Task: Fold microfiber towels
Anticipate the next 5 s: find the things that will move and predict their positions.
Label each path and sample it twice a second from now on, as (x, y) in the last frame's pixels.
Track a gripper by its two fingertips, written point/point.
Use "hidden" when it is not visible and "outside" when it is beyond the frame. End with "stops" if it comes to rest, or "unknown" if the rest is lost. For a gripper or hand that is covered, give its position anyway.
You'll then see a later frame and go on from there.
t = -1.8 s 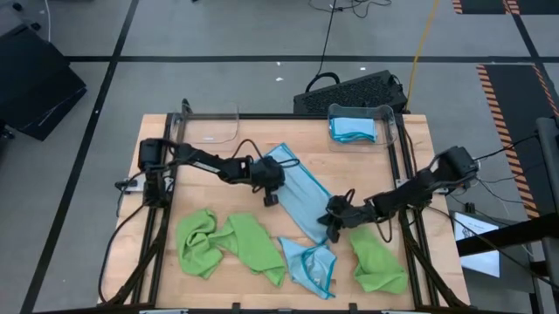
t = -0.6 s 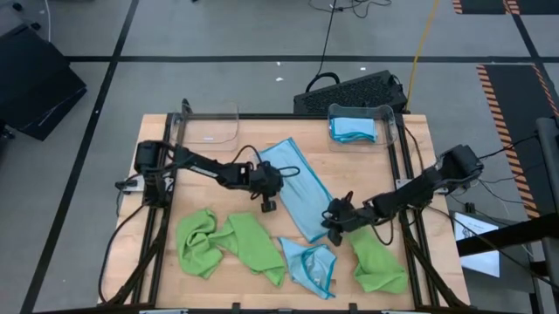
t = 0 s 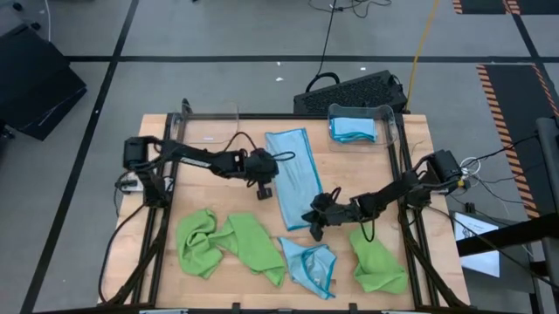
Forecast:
light blue microfiber towel: (294, 179) (295, 179) (295, 179) (295, 179) (296, 178) (296, 177) (296, 177) (296, 177) (296, 177) (300, 188) (298, 192)
robot's left gripper: (274, 176)/(274, 177) (277, 214)/(275, 221) (289, 224)/(285, 233) (292, 225)/(287, 233) (289, 222)/(288, 223) (290, 220)/(290, 221) (291, 214)/(291, 214) (291, 213)/(291, 213) (292, 213)/(292, 213) (289, 225)/(289, 226) (283, 228)/(282, 228)
robot's right gripper: (301, 216)/(301, 216) (315, 212)/(315, 212) (319, 213)/(319, 213) (326, 212)/(326, 212) (325, 213)/(325, 213) (324, 223)/(324, 219) (324, 225)/(323, 215) (325, 220)/(324, 212) (325, 216)/(325, 216) (324, 229)/(324, 228) (316, 226)/(316, 225)

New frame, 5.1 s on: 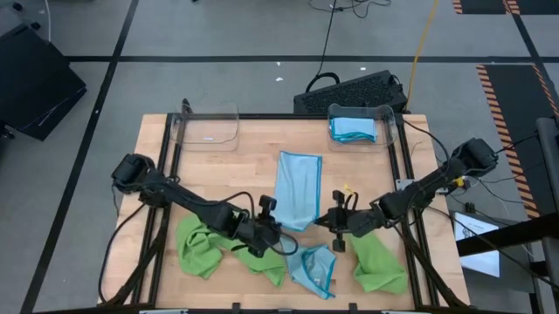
light blue microfiber towel: (297, 192) (295, 206) (294, 206) (293, 203) (293, 202) stops
robot's left gripper: (280, 223)/(280, 224) (279, 244)/(279, 245) (277, 215)/(277, 215) (273, 190)/(273, 190) (275, 181)/(275, 182) (276, 173)/(277, 177) (276, 180)/(276, 188) (272, 215)/(271, 227) stops
robot's right gripper: (314, 222)/(314, 222) (317, 237)/(317, 237) (316, 211)/(316, 211) (313, 190)/(313, 190) (314, 183)/(314, 183) (310, 176)/(311, 173) (309, 191)/(312, 180) (315, 227)/(314, 215) (313, 232)/(312, 220) (311, 230)/(310, 219) (312, 226)/(312, 222)

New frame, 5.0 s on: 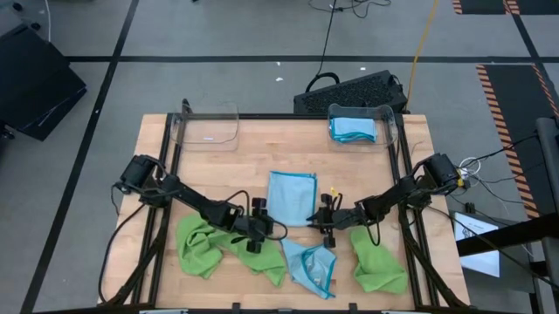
robot's left gripper: (270, 218)/(269, 229) (268, 214)/(268, 223) (267, 218)/(267, 218) (269, 222)/(269, 222) (271, 196)/(271, 196) (271, 199)/(271, 200) (272, 217)/(272, 217) (269, 193)/(269, 193) (268, 221)/(268, 222) (265, 206)/(265, 206) (267, 201)/(267, 202)
robot's right gripper: (312, 226)/(312, 222) (314, 225)/(314, 223) (313, 225)/(313, 223) (311, 223)/(310, 221) (310, 199)/(310, 197) (309, 200)/(309, 198) (309, 214)/(309, 213) (311, 195)/(311, 194) (306, 213)/(306, 212) (308, 204)/(308, 203) (308, 202)/(308, 200)

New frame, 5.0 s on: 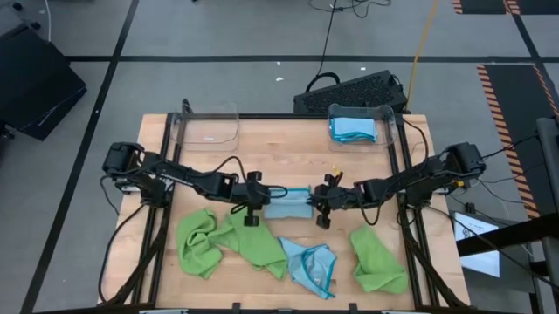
robot's left gripper: (267, 202)/(267, 203) (266, 193)/(267, 198) (271, 196)/(271, 200) (274, 193)/(276, 205) (279, 190)/(281, 203) (279, 190)/(281, 203) (275, 191)/(277, 204) (280, 195)/(280, 208) (277, 197)/(278, 210) (275, 207)/(275, 212) (275, 212)/(276, 214)
robot's right gripper: (308, 202)/(308, 201) (308, 193)/(312, 185) (309, 201)/(313, 190) (312, 198)/(316, 189) (314, 194)/(317, 190) (308, 198)/(311, 192) (311, 199)/(311, 198) (308, 198)/(308, 198) (306, 198)/(306, 198) (306, 197)/(306, 197) (307, 204)/(307, 203)

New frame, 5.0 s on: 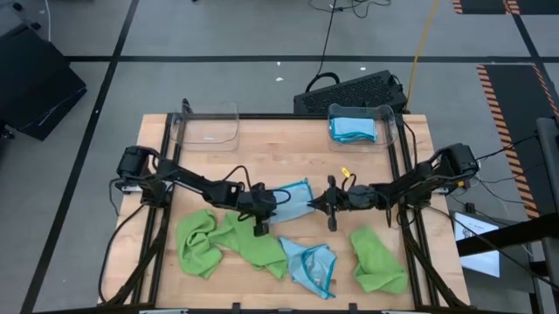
light blue microfiber towel: (289, 201) (288, 202) (287, 206) (286, 206) (283, 206) (284, 218) (285, 227) (287, 230) (288, 233) (290, 228) (290, 224)
robot's left gripper: (275, 213)/(275, 214) (279, 214)/(279, 215) (276, 227)/(276, 228) (271, 209)/(271, 210) (266, 226)/(266, 226) (264, 223)/(264, 224) (271, 213)/(271, 213) (274, 212)/(274, 213) (270, 243)/(270, 243) (274, 226)/(274, 226) (273, 228)/(273, 229)
robot's right gripper: (307, 204)/(307, 204) (307, 207)/(307, 206) (309, 219)/(309, 219) (303, 200)/(303, 199) (304, 221)/(304, 221) (300, 223)/(300, 223) (305, 222)/(305, 222) (308, 222)/(308, 222) (310, 239)/(310, 238) (313, 225)/(313, 225) (313, 231)/(313, 231)

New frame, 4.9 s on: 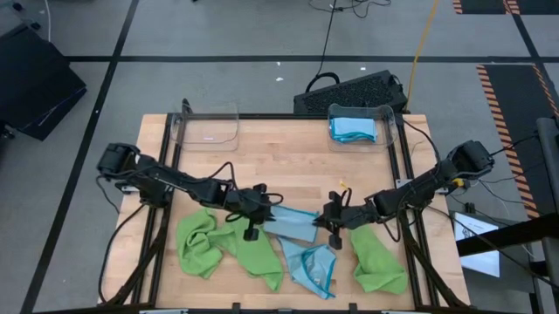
light blue microfiber towel: (290, 223) (291, 228) (294, 218) (297, 209) (300, 209) stops
robot's left gripper: (274, 221)/(274, 221) (277, 220)/(276, 221) (279, 205)/(279, 206) (283, 198)/(283, 199) (286, 187)/(287, 194) (285, 186)/(287, 195) (294, 197)/(294, 205) (293, 192)/(294, 200) (296, 192)/(296, 201) (293, 210)/(292, 219) (296, 219)/(295, 229)
robot's right gripper: (313, 225)/(313, 225) (314, 225)/(315, 224) (317, 218)/(317, 217) (319, 216)/(319, 216) (319, 215)/(321, 210) (321, 219)/(324, 208) (318, 221)/(318, 211) (319, 215)/(319, 214) (317, 214)/(317, 213) (322, 226)/(322, 219) (324, 238)/(324, 229)

